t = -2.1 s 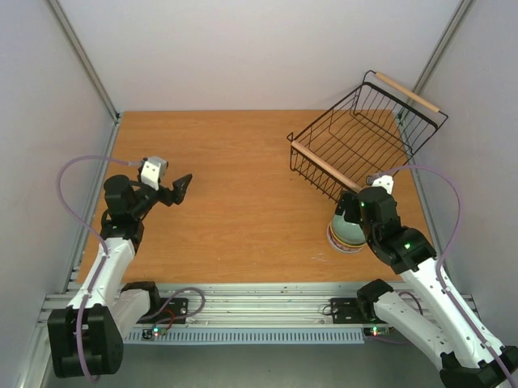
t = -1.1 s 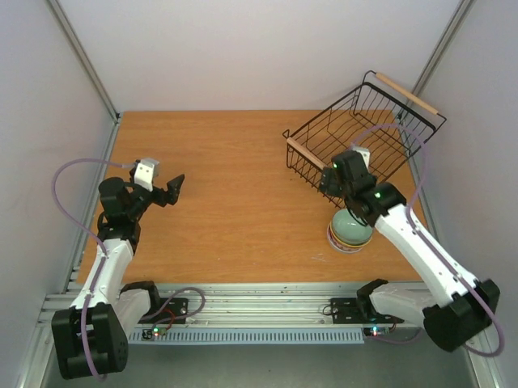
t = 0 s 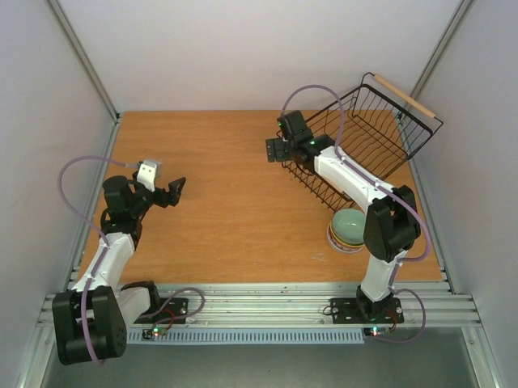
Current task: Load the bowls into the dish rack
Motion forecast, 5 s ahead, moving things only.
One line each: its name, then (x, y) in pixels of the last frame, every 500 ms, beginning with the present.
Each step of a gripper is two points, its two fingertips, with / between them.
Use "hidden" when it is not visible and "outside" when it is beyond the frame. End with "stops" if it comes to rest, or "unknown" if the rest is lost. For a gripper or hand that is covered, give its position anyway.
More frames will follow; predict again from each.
black wire dish rack with wooden handles: (359, 143) (335, 156) (324, 159) (324, 158) (324, 158) (320, 155) (306, 148) (289, 150) (275, 158) (266, 164) (266, 164)
robot's left gripper: (159, 167)/(184, 177) (159, 167)/(184, 177) (159, 167)/(184, 177) (160, 168)/(184, 178) (161, 169)/(185, 179) (162, 170)/(186, 180) (163, 171)/(186, 181) (163, 171)/(187, 181) (163, 171)/(187, 180) (155, 169)/(180, 174) (175, 171)/(194, 174)
robot's right gripper: (265, 146)/(291, 133) (226, 167)/(246, 145) (240, 152)/(265, 132) (339, 138)/(373, 142) (361, 171)/(390, 181) (341, 161)/(368, 167) (325, 157)/(347, 156) (314, 158)/(335, 150) (305, 159)/(324, 147) (298, 162)/(324, 145) (349, 128)/(381, 129)

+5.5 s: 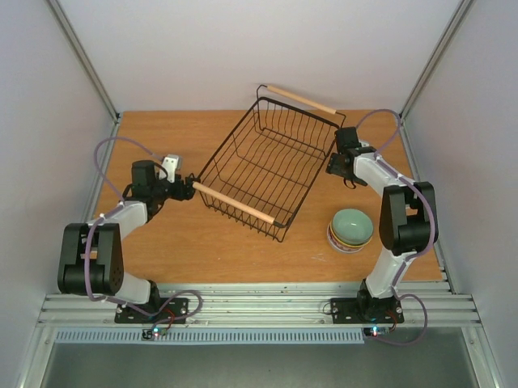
black wire dish rack with wooden handles: (266, 164) (267, 167) (258, 167) stops
pale green bowl: (352, 226) (352, 226) (352, 226) (352, 226) (352, 226) (352, 226) (352, 226) (348, 224) (353, 221) (341, 184) (286, 156)
robot's left gripper: (181, 174)/(200, 179) (198, 187)/(213, 195) (201, 194)/(215, 203) (175, 173)/(198, 183) (168, 165)/(193, 174) (172, 167)/(196, 177) (174, 170)/(197, 179) (174, 170)/(197, 180) (174, 170)/(198, 181) (171, 156)/(195, 168) (199, 130)/(217, 141)
robot's right gripper: (332, 163)/(358, 164) (321, 157)/(347, 155) (307, 149)/(334, 144) (325, 161)/(353, 159) (350, 181)/(374, 183) (358, 209)/(380, 212) (358, 212)/(375, 215) (365, 215)/(366, 216) (373, 209)/(374, 209) (364, 169)/(365, 169) (295, 136)/(296, 136)

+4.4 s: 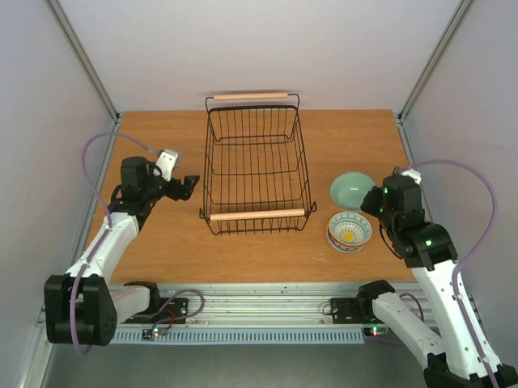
pale green bowl: (353, 192) (293, 155) (257, 161) (241, 165) (237, 179) (233, 173) (232, 171) (243, 166) (258, 154) (267, 143) (274, 139)
robot's left gripper: (174, 164)/(198, 175) (182, 122)/(203, 134) (221, 155)/(235, 162) (231, 160)/(240, 164) (234, 172)/(235, 173) (231, 167)/(231, 168) (231, 163)/(232, 164) (225, 160)/(233, 167) (208, 151)/(225, 162) stops
robot's right gripper: (373, 180)/(374, 181) (305, 137)/(306, 137) (268, 141)/(269, 140) (248, 144)/(249, 144) (239, 159)/(260, 142) (238, 166)/(259, 152) (227, 171)/(238, 162) (234, 165)/(249, 155) (250, 146)/(265, 132) (257, 140)/(265, 124) (266, 139)/(269, 122)

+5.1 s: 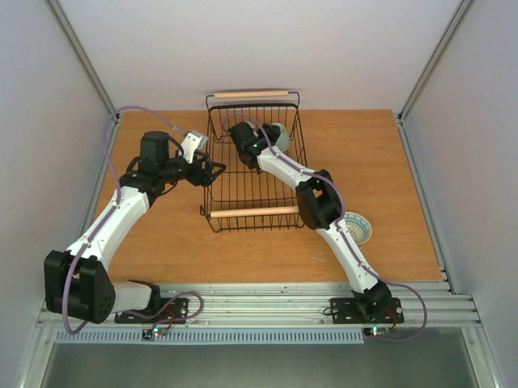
pale green bowl: (275, 138) (281, 143) (275, 150) (275, 155) stops
yellow bowl with blue patterned interior: (350, 230) (350, 230) (350, 230) (350, 230) (350, 230) (350, 230) (349, 229) (349, 229) (348, 229) (348, 225) (353, 204)
robot's right gripper: (268, 139)/(271, 122) (274, 146)/(278, 125) (265, 150)/(276, 126) (263, 137)/(282, 114) (316, 155)/(347, 147) (354, 205)/(381, 207) (354, 219)/(375, 220) (351, 226)/(366, 227) (355, 229)/(361, 230) (357, 224)/(360, 224) (367, 213)/(368, 214)

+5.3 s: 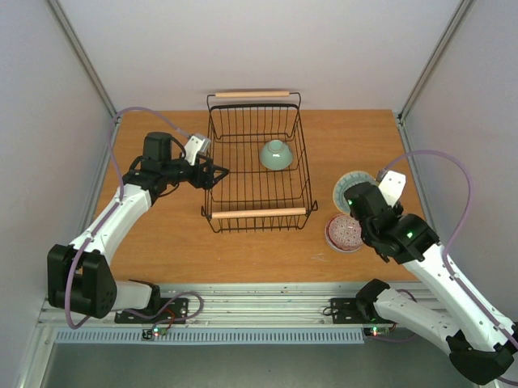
yellow bowl with blue patterned interior: (355, 192) (313, 188) (264, 183) (227, 179) (227, 179) (224, 174) (224, 171) (229, 169) (232, 155) (235, 141) (239, 139)
robot's left gripper: (213, 158)/(228, 170) (220, 163)/(233, 177) (221, 164)/(234, 177) (224, 168)/(224, 168) (227, 169)/(227, 170) (226, 166)/(226, 167) (226, 165)/(226, 166) (223, 157)/(227, 162) (193, 143)/(210, 154) (193, 147)/(210, 158) (194, 148)/(211, 160)
robot's right gripper: (369, 188)/(370, 189) (313, 142)/(314, 142) (251, 150)/(251, 149) (234, 162)/(235, 161) (230, 172)/(250, 153) (220, 180)/(238, 156) (216, 186)/(230, 166) (222, 182)/(234, 166) (224, 150)/(235, 131) (231, 148)/(235, 130) (239, 144)/(239, 127)

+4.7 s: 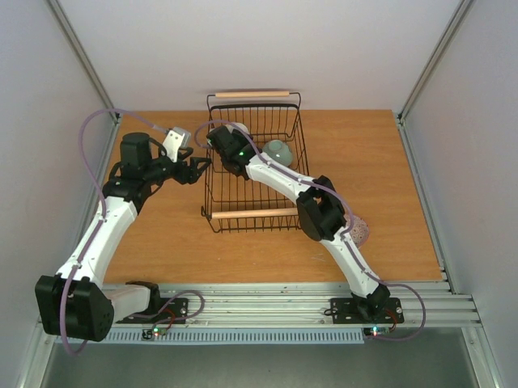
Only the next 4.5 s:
yellow bowl with blue patterned interior: (236, 140) (241, 139) (244, 144) (241, 153) stops
robot's left gripper: (193, 147)/(210, 159) (195, 149)/(212, 160) (196, 149)/(212, 161) (195, 149)/(212, 161) (196, 149)/(212, 161) (199, 152)/(214, 164) (202, 154)/(216, 166) stops
robot's right gripper: (233, 145)/(235, 128) (241, 143)/(241, 126) (244, 148)/(244, 131) (244, 160)/(245, 135) (240, 154)/(248, 126) (302, 133)/(326, 122) (354, 200)/(373, 201) (358, 225)/(372, 227) (355, 230)/(361, 231) (361, 225)/(362, 225)

